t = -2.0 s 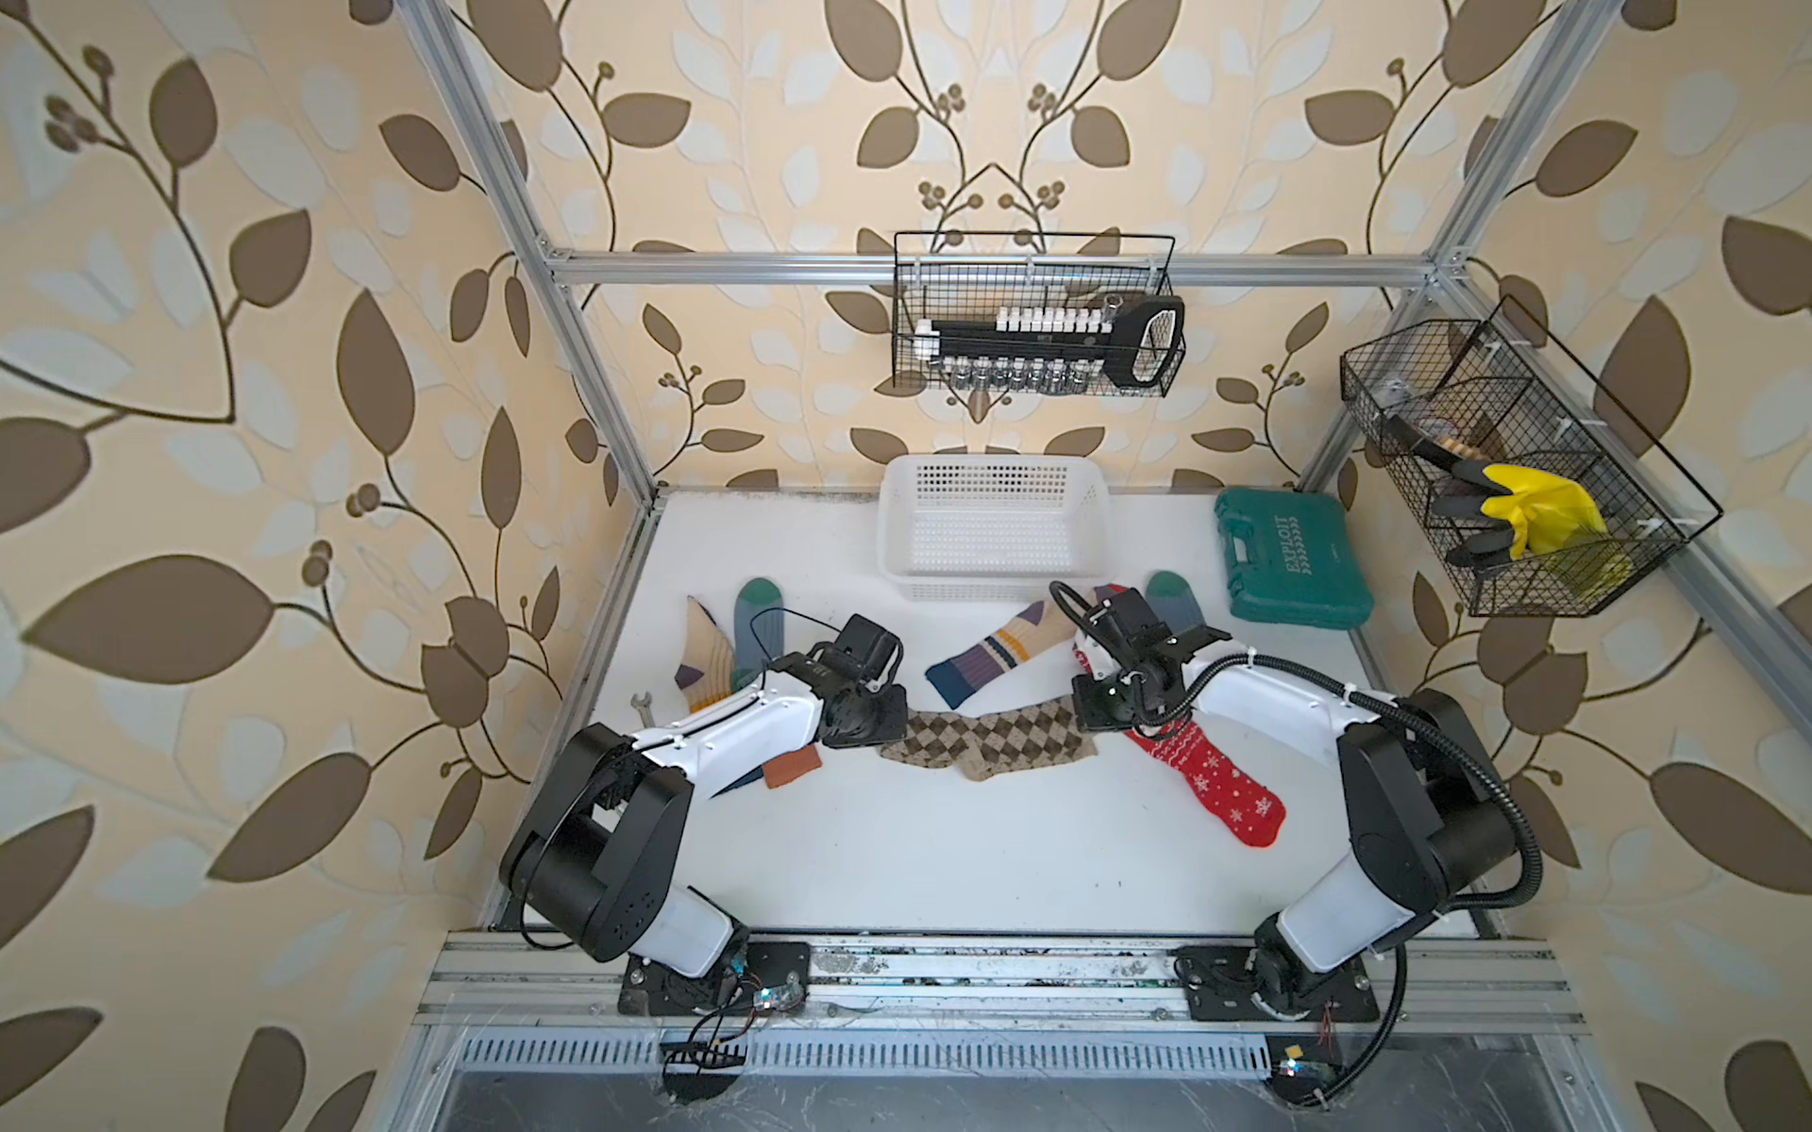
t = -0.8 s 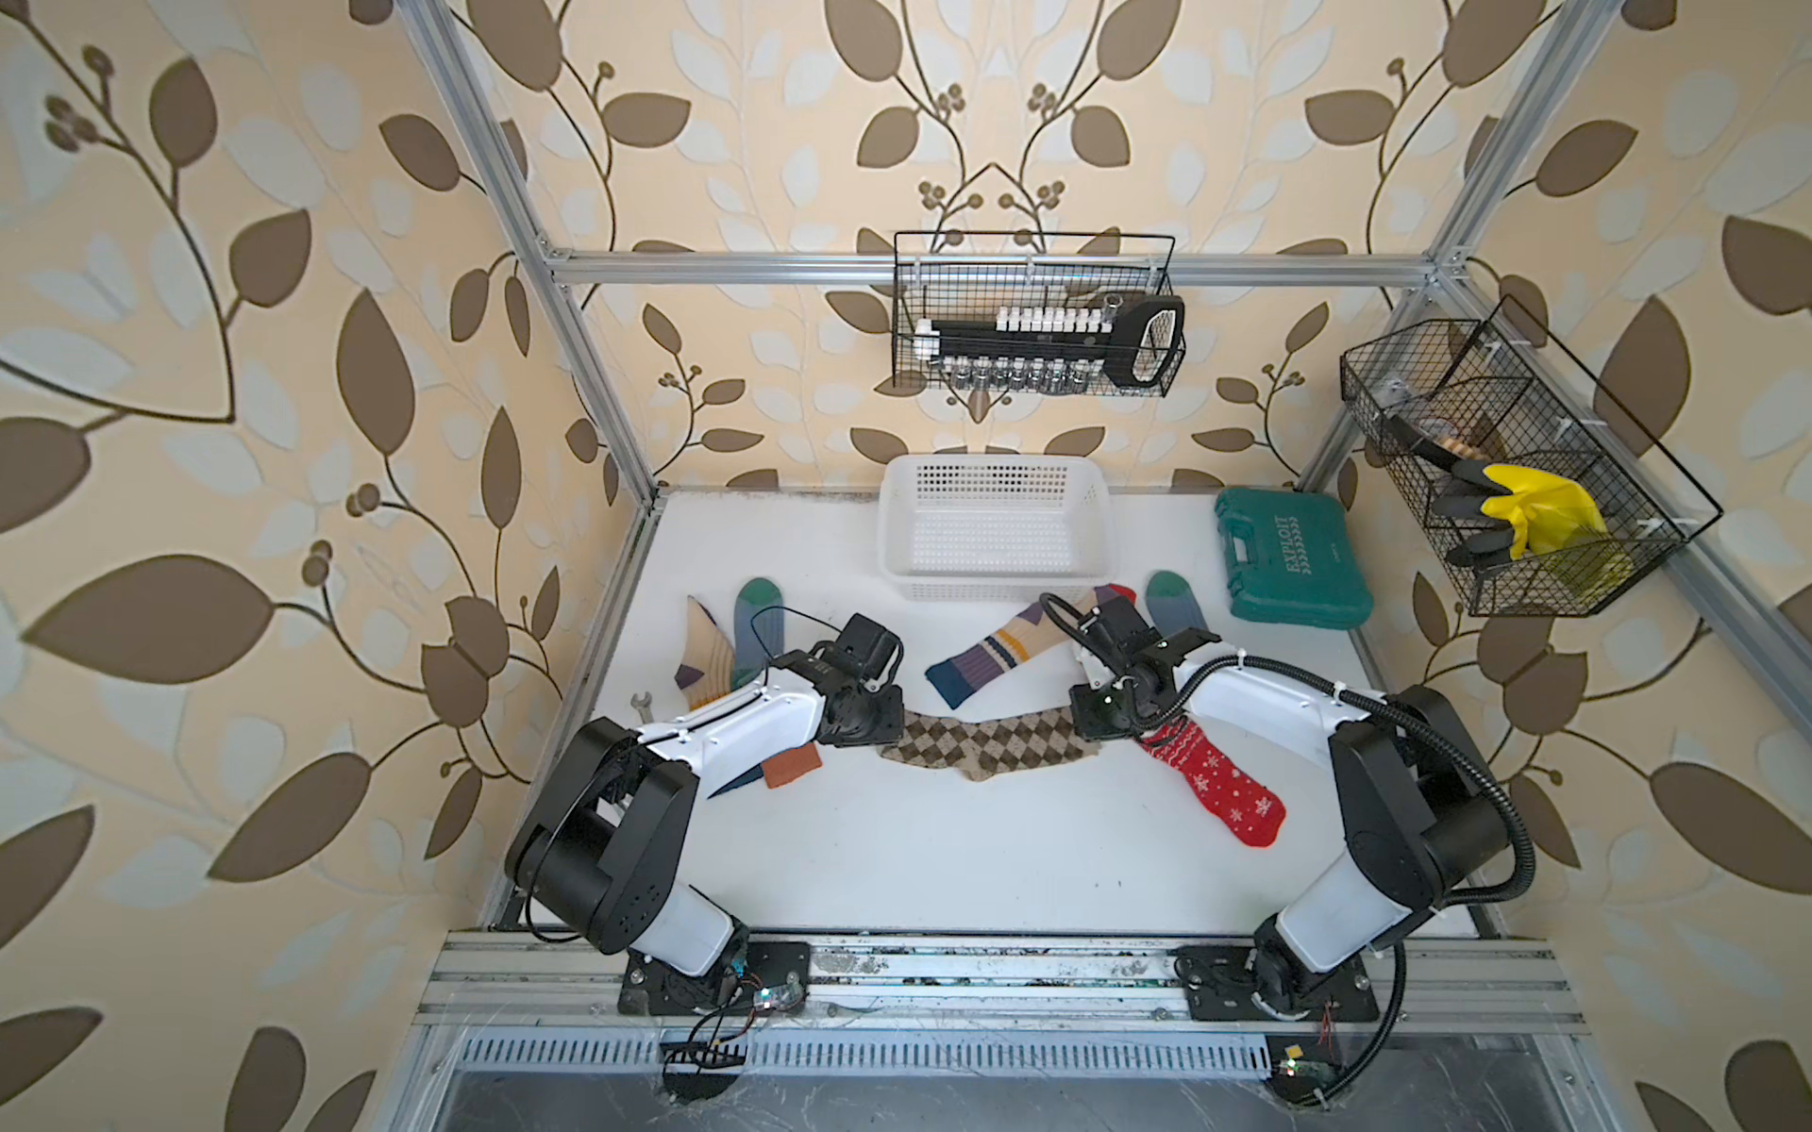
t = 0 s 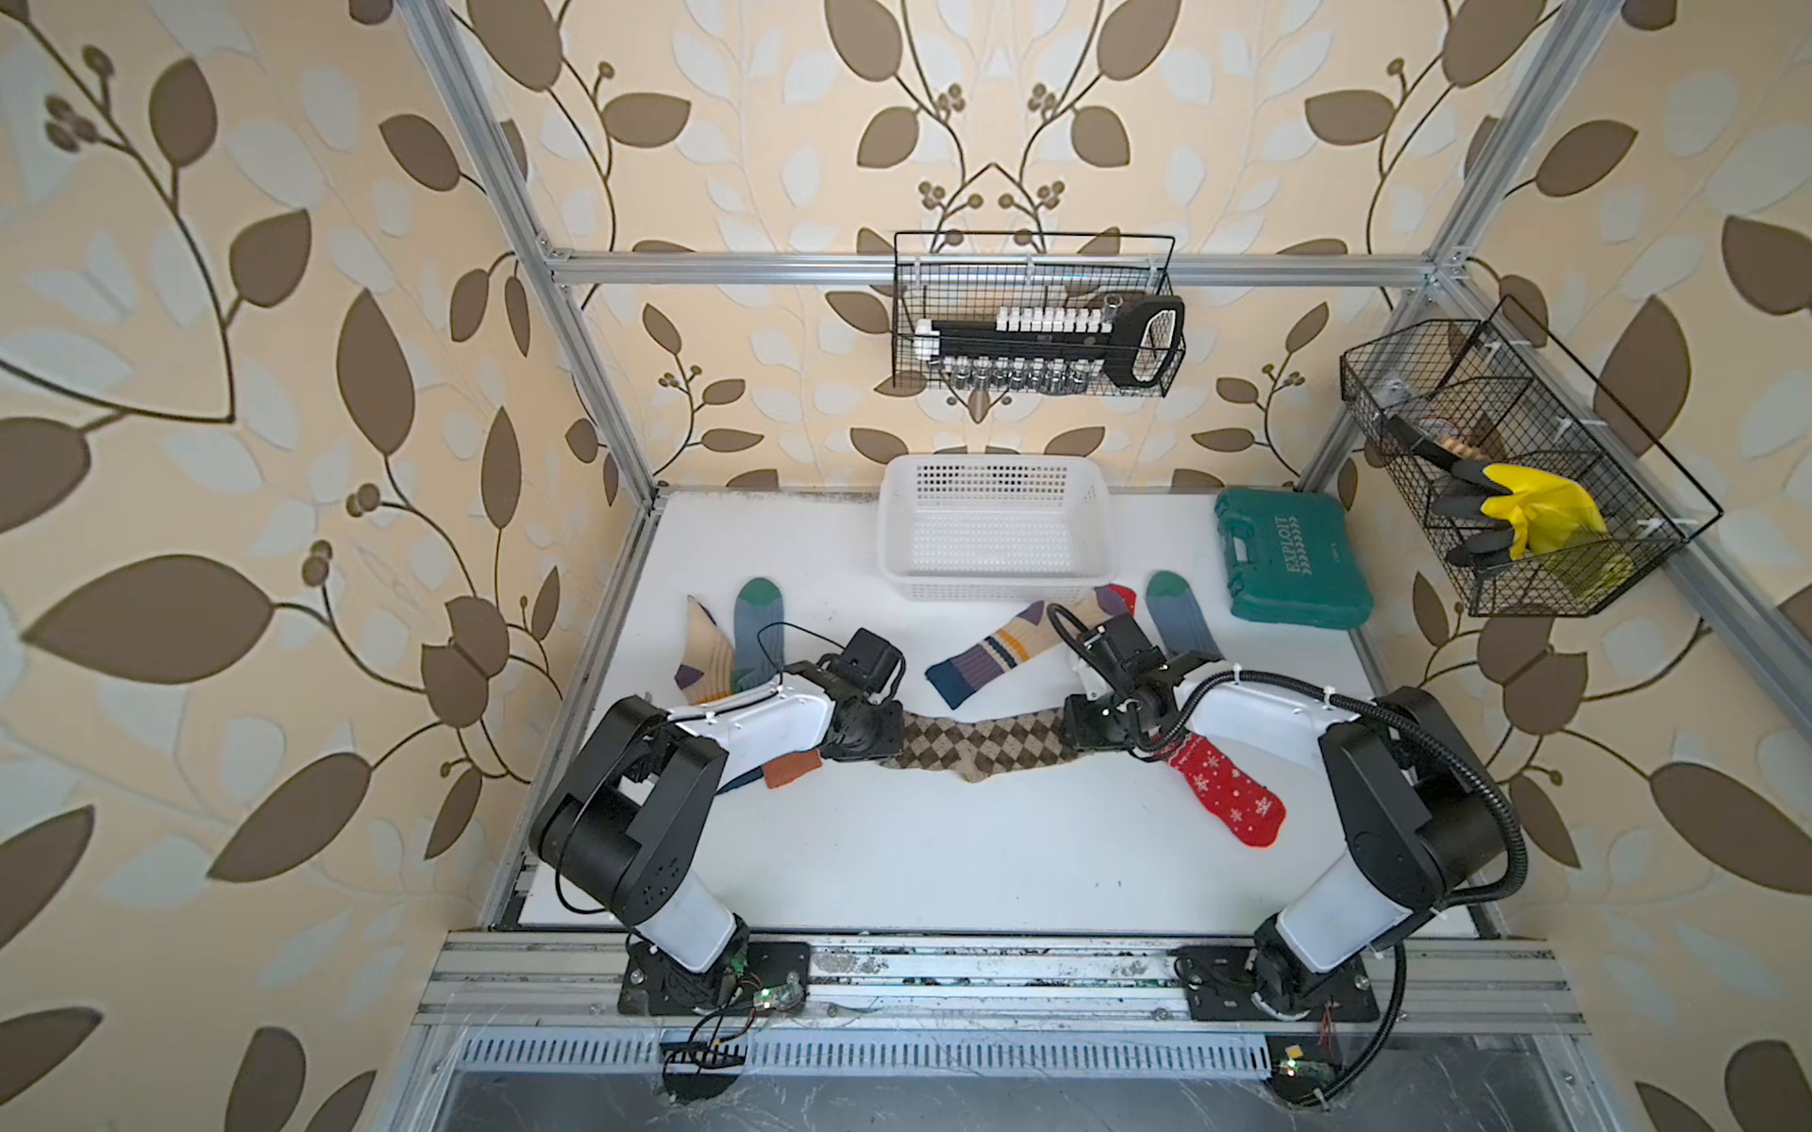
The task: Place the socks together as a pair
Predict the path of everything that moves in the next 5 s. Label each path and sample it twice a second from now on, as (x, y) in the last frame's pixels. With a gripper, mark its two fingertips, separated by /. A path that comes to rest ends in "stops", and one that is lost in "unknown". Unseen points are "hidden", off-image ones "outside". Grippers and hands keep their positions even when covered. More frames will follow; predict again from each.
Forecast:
brown argyle sock: (985, 741) (997, 687) (1009, 580) (1002, 542) (993, 557) stops
brown argyle sock: (985, 747) (997, 693) (1009, 586) (1002, 548) (993, 563) stops
beige and purple striped sock: (1016, 640) (1016, 640) (1016, 640) (1016, 640) (1016, 640) (1016, 640) (1016, 640) (1016, 640) (1016, 640) (1014, 642) (985, 682)
left gripper: (897, 739)/(897, 750) (914, 672)/(914, 685) (928, 559)/(928, 573) (933, 522)/(931, 534) (932, 539)/(920, 551) (1005, 562)/(985, 581) (955, 621)/(949, 653) (895, 682)/(903, 727) (869, 688)/(880, 736) (864, 688)/(878, 736) (853, 685)/(868, 736)
right gripper: (1067, 724)/(1073, 739) (1081, 667)/(1085, 681) (1099, 561)/(1100, 575) (1079, 523)/(1082, 537) (1066, 537)/(1076, 551) (1065, 533)/(1076, 552) (1003, 603)/(1017, 627) (937, 679)/(954, 707) (934, 685)/(951, 713) (943, 682)/(954, 699) (974, 706)/(984, 721)

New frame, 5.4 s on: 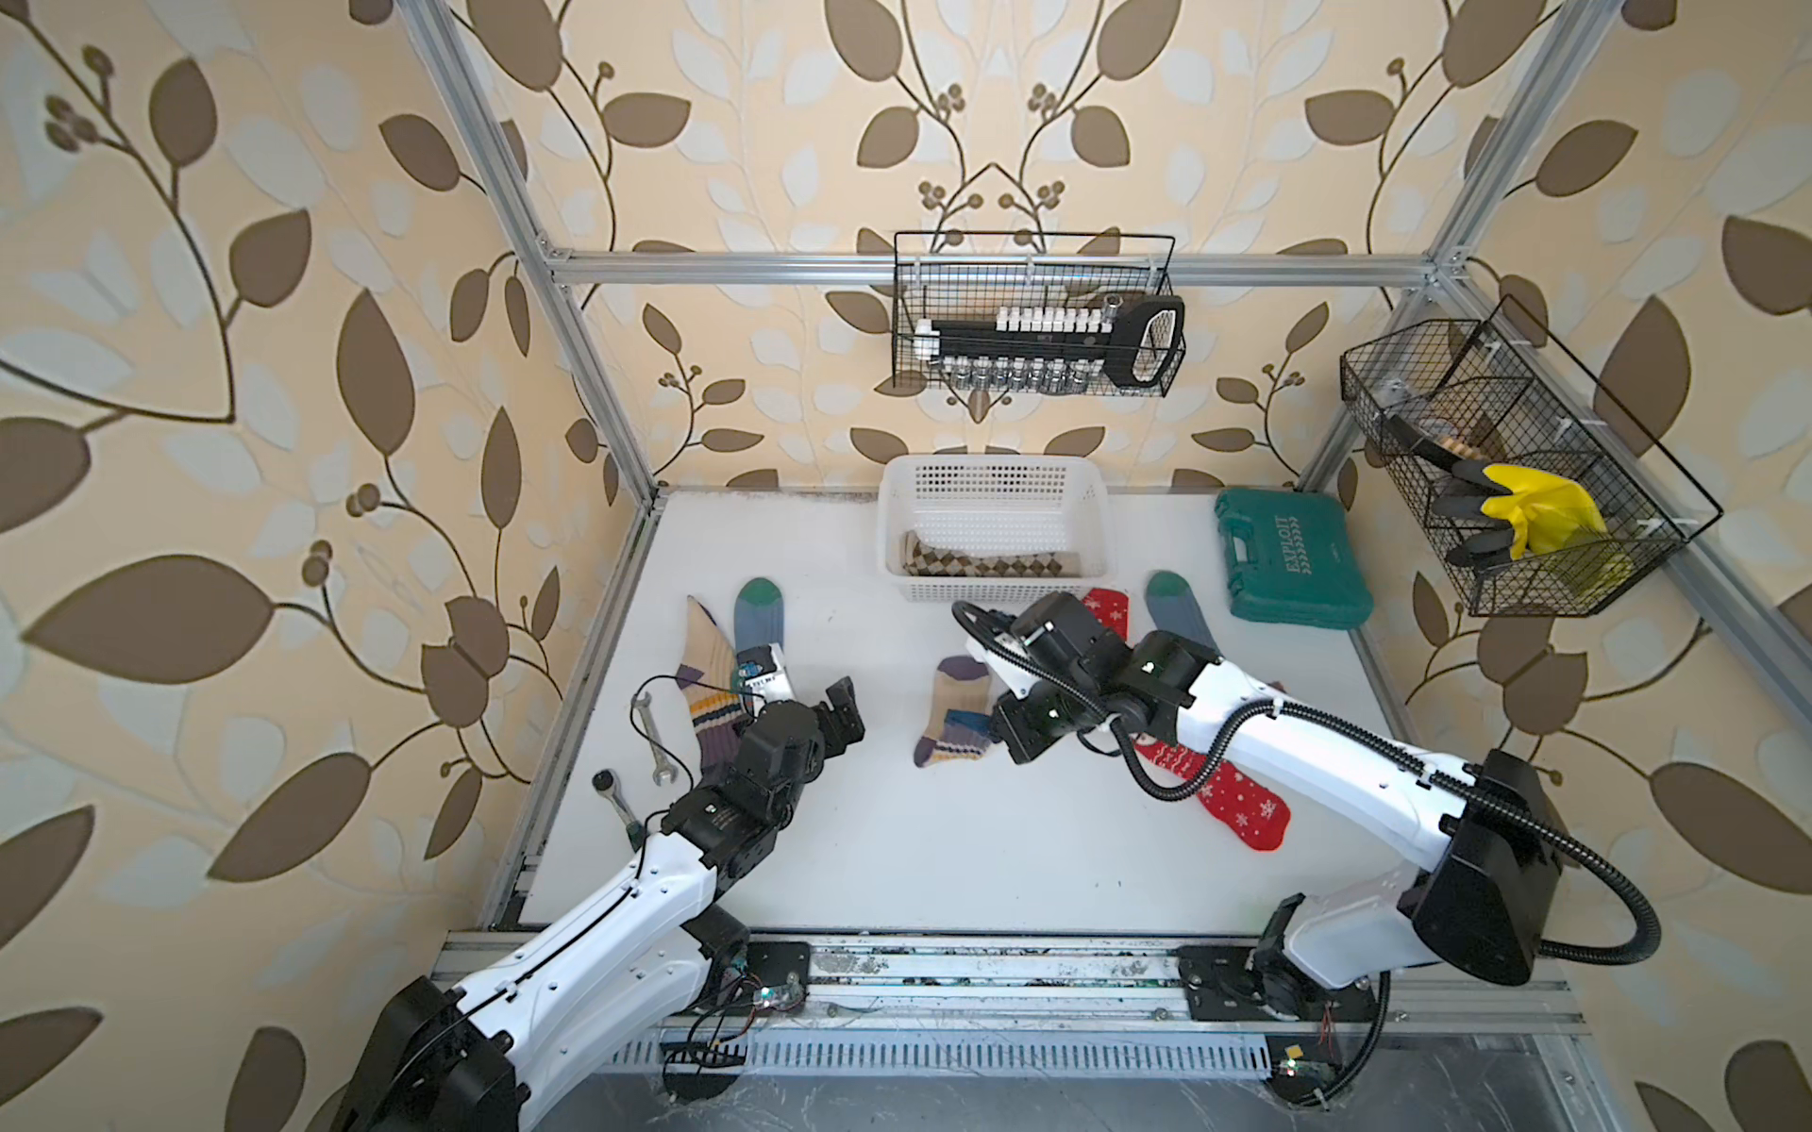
beige and purple striped sock: (963, 713) (986, 734) (1005, 736) (1009, 741) (1012, 745) (1002, 740) (983, 722) (975, 715) (968, 709) (962, 701) (961, 691)
left gripper: (844, 682)/(861, 736) (886, 676)/(893, 719) (932, 665)/(929, 693) (910, 678)/(912, 709) (889, 691)/(896, 724) (885, 694)/(894, 730) (880, 667)/(881, 695) (881, 652)/(878, 671) (877, 665)/(872, 682) stops
right gripper: (999, 724)/(1008, 739) (1052, 743)/(1065, 764) (1090, 730)/(1104, 761) (1087, 743)/(1099, 772) (1083, 756)/(1095, 782) (1063, 745)/(1077, 771) (1052, 725)/(1065, 752) (1073, 739)/(1080, 761) (1070, 719)/(1076, 737) (1060, 694)/(1066, 712) (1056, 683)/(1063, 702)

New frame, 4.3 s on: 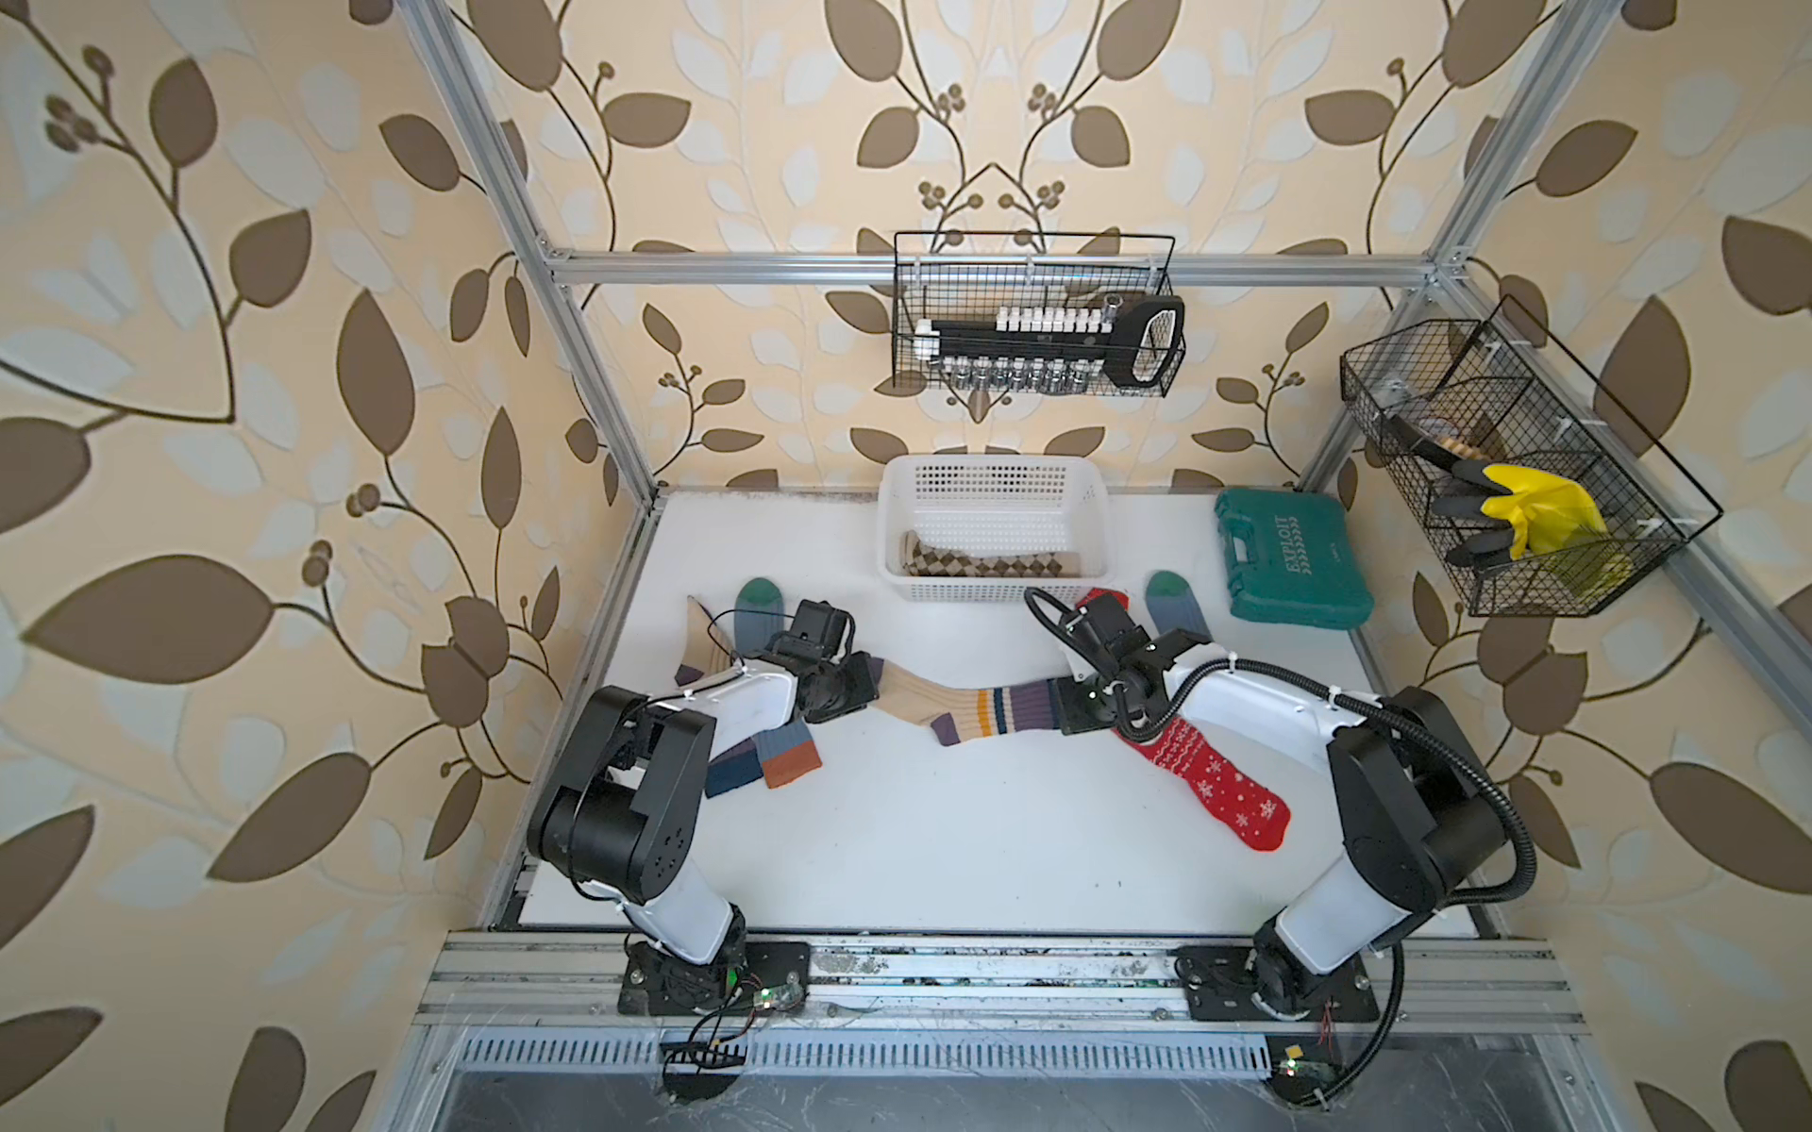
beige and purple striped sock: (713, 702) (713, 702) (713, 702) (713, 702) (713, 702) (730, 704) (806, 713) (925, 728) (948, 736) (1015, 724) (1015, 731)
left gripper: (872, 674)/(866, 691) (866, 668)/(861, 685) (861, 662)/(855, 679) (808, 641)/(794, 659) (755, 620)/(732, 639) (760, 617)/(743, 633) (842, 640)/(836, 652) (939, 674)/(939, 688) (968, 682)/(968, 696) (1009, 682)/(1009, 696) (976, 691)/(978, 710)
right gripper: (1062, 699)/(1067, 716) (1057, 688)/(1065, 706) (1053, 676)/(1062, 696) (1060, 670)/(1069, 695) (1067, 665)/(1076, 694) (1070, 662)/(1079, 693) (1071, 663)/(1080, 694) (1073, 665)/(1084, 696) (1073, 665)/(1084, 696) (1073, 665)/(1084, 696) (1057, 702)/(1070, 732)

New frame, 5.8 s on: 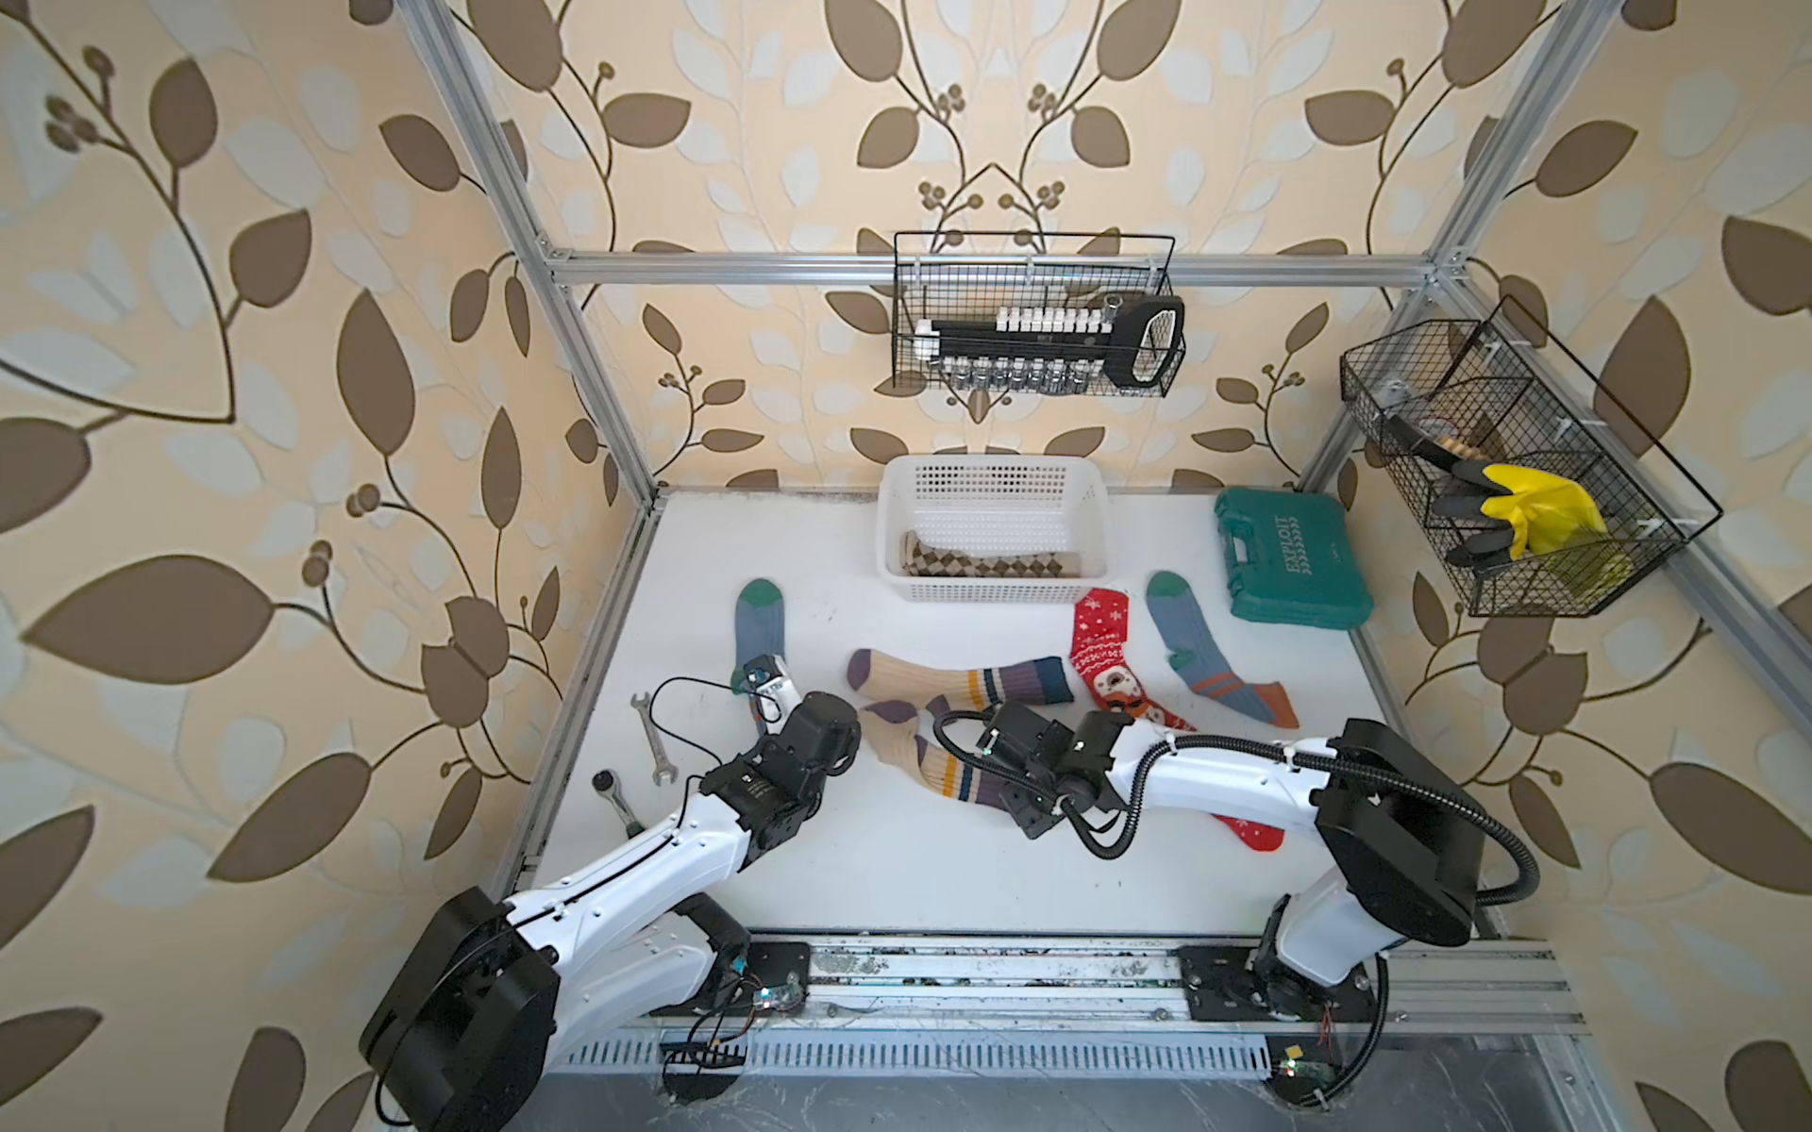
beige and purple striped sock: (943, 764) (943, 767) (938, 782) (950, 774) (973, 756) (990, 751) (996, 750) (997, 752) (999, 735) (984, 746) (966, 766)
left gripper: (847, 716)/(852, 747) (832, 723)/(842, 754) (830, 724)/(841, 756) (854, 712)/(861, 743) (894, 700)/(895, 730) (935, 704)/(930, 730) (929, 711)/(924, 732) (933, 720)/(927, 740) (918, 715)/(915, 730) (885, 727)/(882, 743) (887, 707)/(882, 724)
right gripper: (1014, 801)/(1030, 829) (1010, 815)/(1030, 847) (1001, 822)/(1018, 845) (1025, 791)/(1035, 807) (1063, 752)/(1068, 766) (1085, 736)/(1091, 748) (1097, 731)/(1103, 742) (1098, 732)/(1104, 744) (1101, 715)/(1104, 728) (1090, 724)/(1095, 738) (1067, 775)/(1073, 784)

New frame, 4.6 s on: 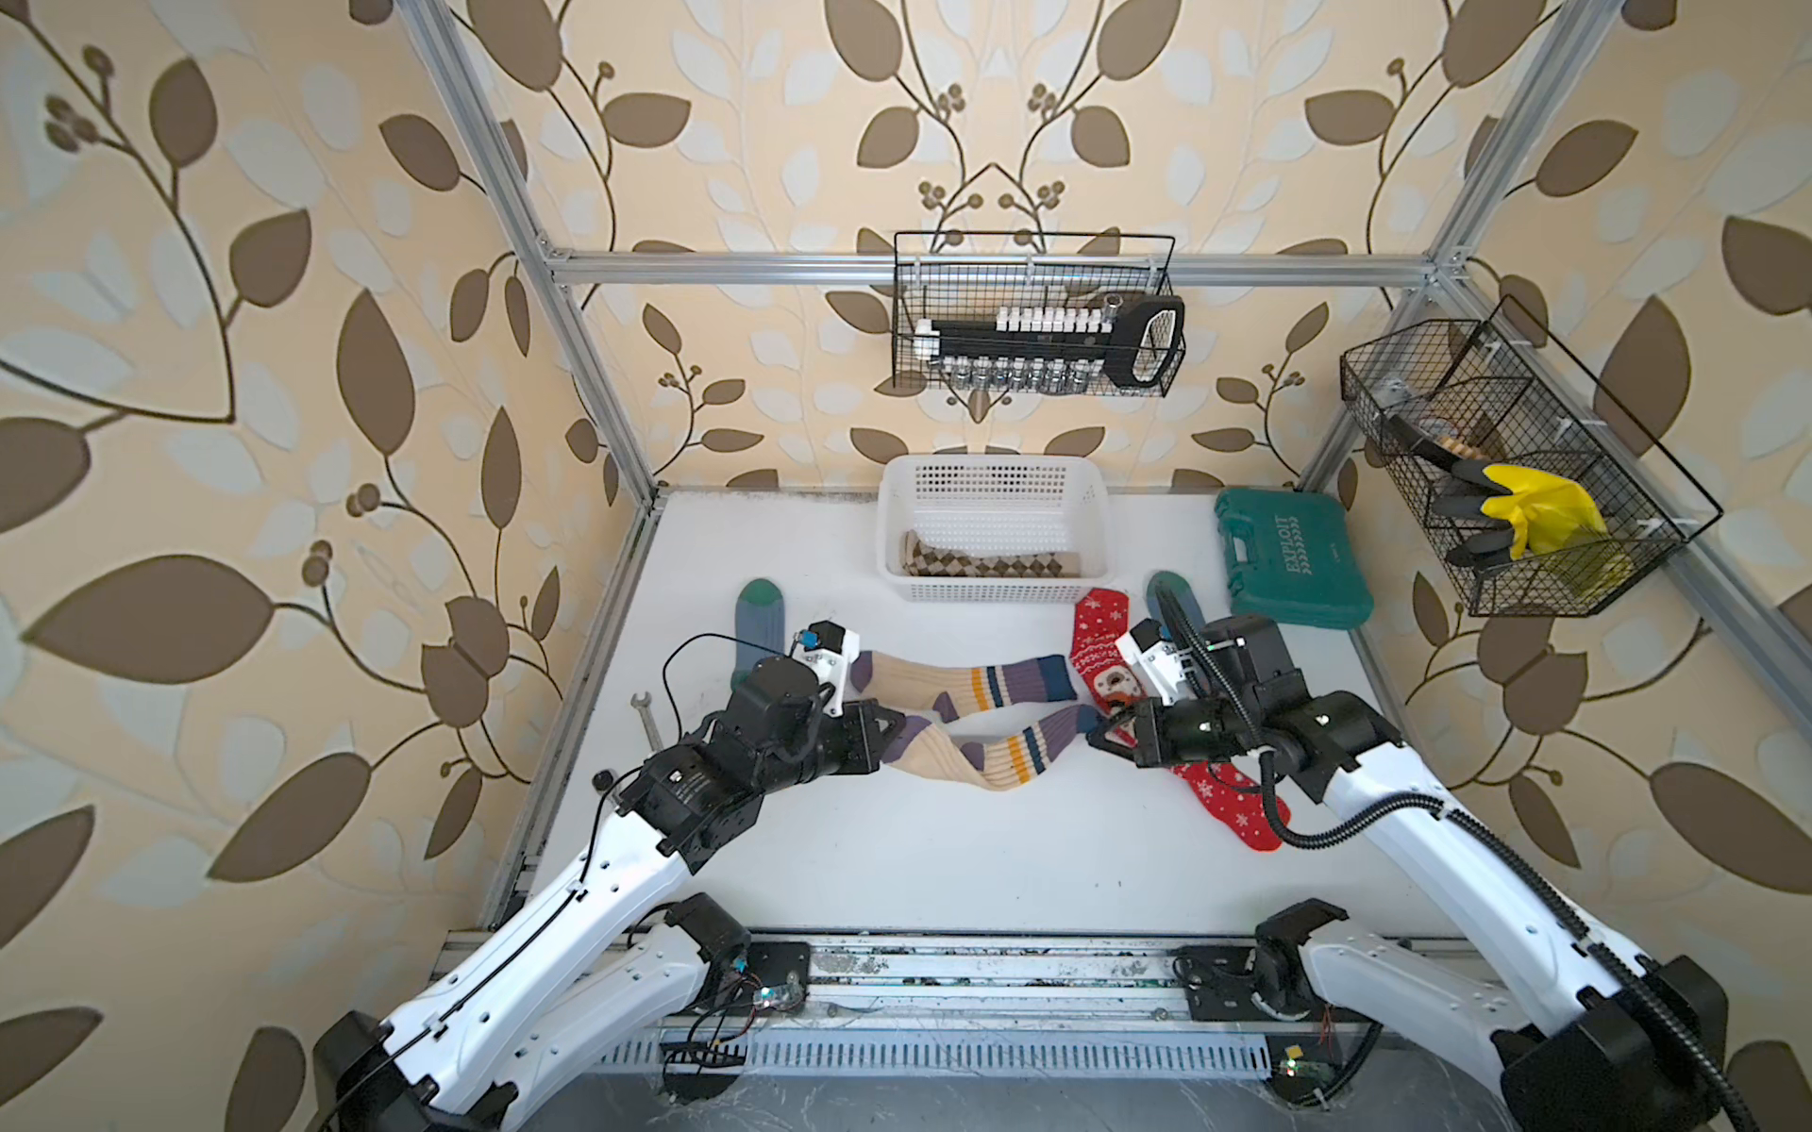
beige and purple striped sock: (980, 750) (963, 770) (959, 764) (957, 761) (950, 764) (938, 768) (926, 773) (951, 758) (960, 758) stops
left gripper: (878, 730)/(875, 747) (889, 702)/(883, 719) (867, 686)/(861, 715) (856, 678)/(851, 711) (860, 682)/(852, 713) (867, 692)/(856, 717) (875, 702)/(861, 722) (883, 710)/(866, 730) (861, 727)/(852, 753) (869, 741)/(864, 761) (881, 727)/(876, 745)
right gripper: (1087, 727)/(1093, 741) (1062, 787)/(1067, 795) (1048, 781)/(1065, 807) (1035, 795)/(1056, 829) (1025, 805)/(1042, 833) (1017, 801)/(1028, 821) (1008, 798)/(1014, 809) (1050, 756)/(1053, 770) (1079, 722)/(1090, 744) stops

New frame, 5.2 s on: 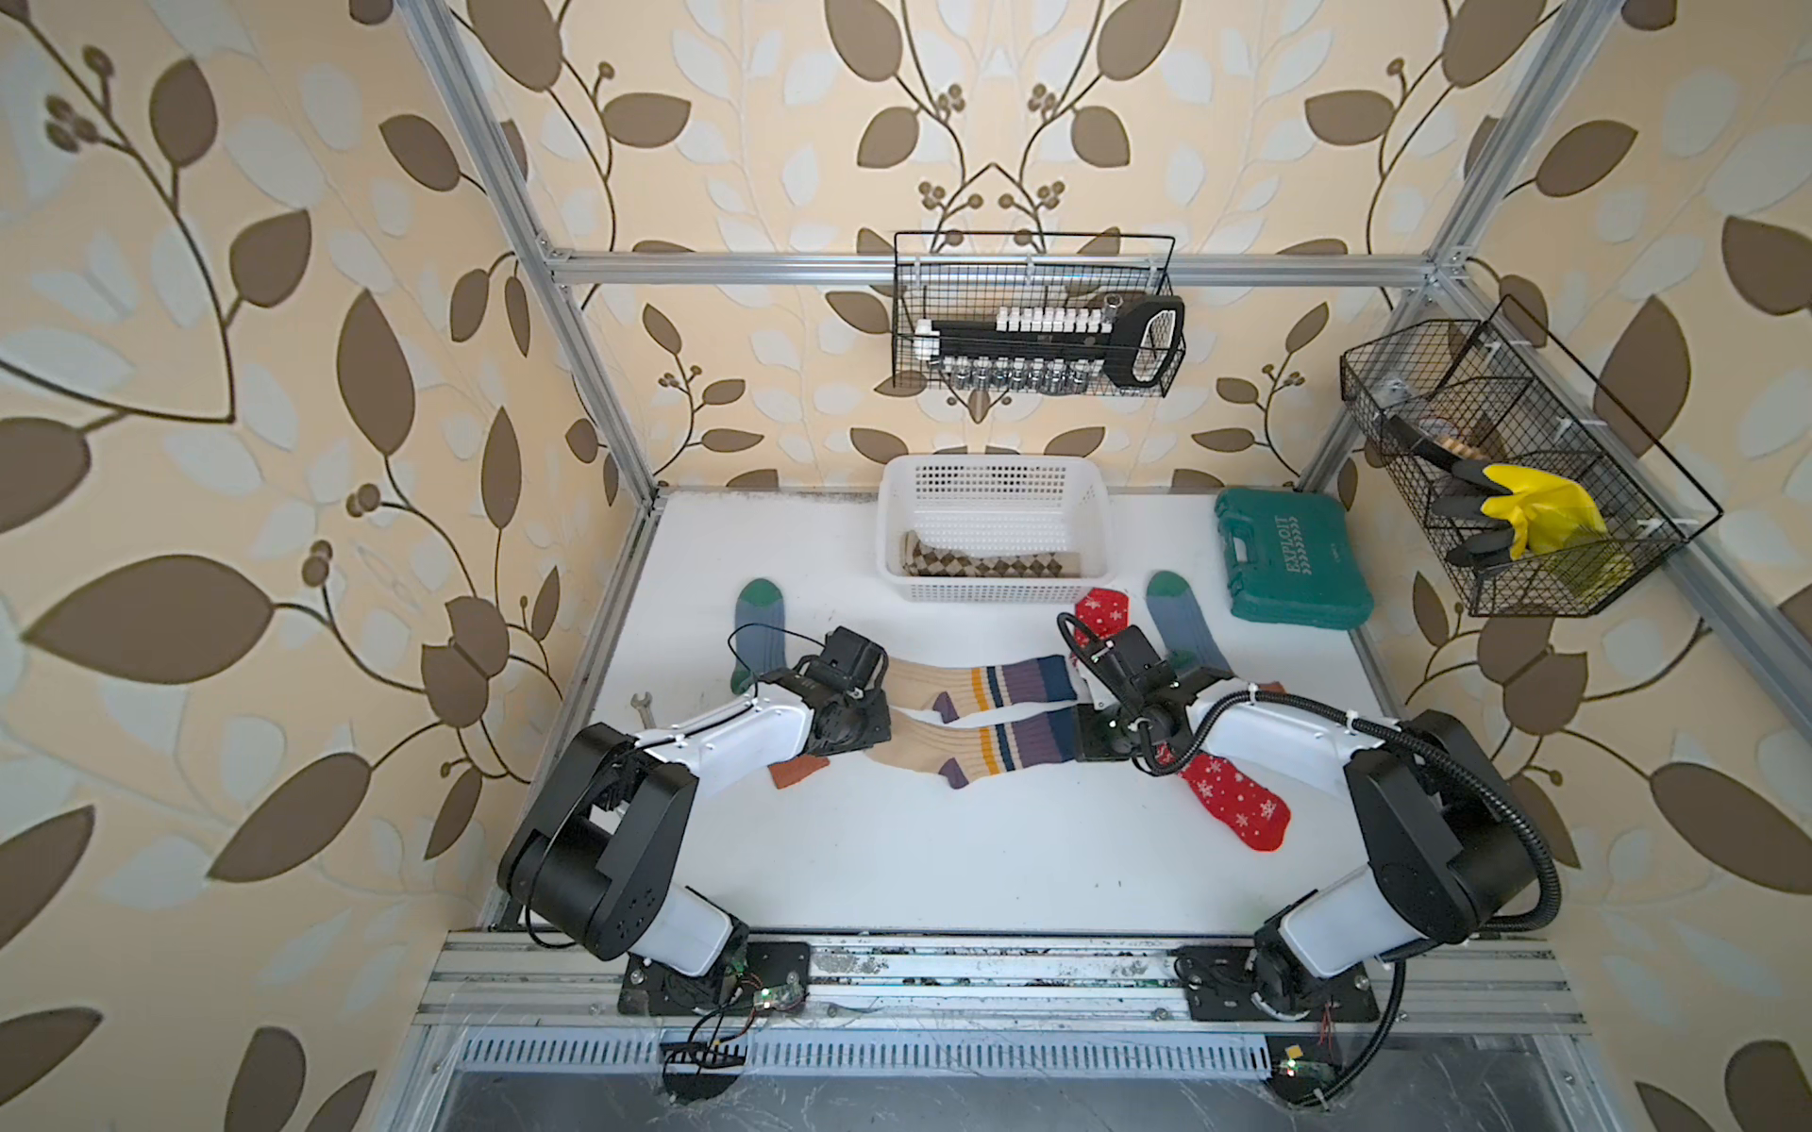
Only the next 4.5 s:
beige and purple striped sock: (960, 685) (960, 685) (960, 685) (961, 684) (967, 681) (972, 677) (980, 692) (980, 717) (980, 741) (972, 737)
left gripper: (886, 722)/(880, 739) (873, 694)/(870, 717) (847, 625)/(854, 655) (863, 648)/(863, 670) (873, 647)/(873, 665) (883, 646)/(883, 661) (890, 659)/(890, 674) (887, 681)/(885, 696) (883, 702)/(880, 719) (876, 695)/(874, 716)
right gripper: (1079, 727)/(1084, 747) (1075, 710)/(1080, 734) (1069, 655)/(1075, 683) (1065, 662)/(1074, 684) (1070, 658)/(1076, 678) (1075, 655)/(1078, 672) (1083, 672)/(1085, 689) (1085, 697)/(1088, 714) (1087, 722)/(1090, 739) (1080, 703)/(1088, 724)

